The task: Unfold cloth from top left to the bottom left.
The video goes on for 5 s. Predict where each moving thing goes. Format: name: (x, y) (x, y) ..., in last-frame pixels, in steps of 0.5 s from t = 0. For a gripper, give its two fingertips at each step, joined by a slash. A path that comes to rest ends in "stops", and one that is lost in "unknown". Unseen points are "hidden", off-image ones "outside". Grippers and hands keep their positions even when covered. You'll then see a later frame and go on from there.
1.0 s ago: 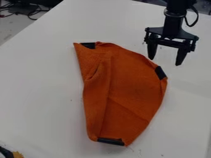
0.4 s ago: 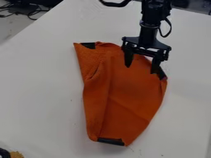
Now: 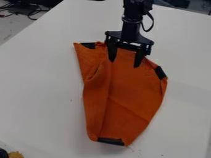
orange cloth with black tape: (120, 90) (120, 90) (120, 90) (120, 90) (120, 90) (114, 91) (102, 95) (100, 99) (98, 101) stops
black robot gripper: (112, 62)/(136, 68) (97, 73)/(120, 78) (93, 78)/(110, 81) (96, 79)/(103, 81) (94, 79)/(100, 79) (71, 69)/(76, 71) (40, 89)/(46, 90) (38, 103)/(48, 103) (36, 111)/(51, 110) (34, 112)/(54, 111) (32, 114)/(58, 112)

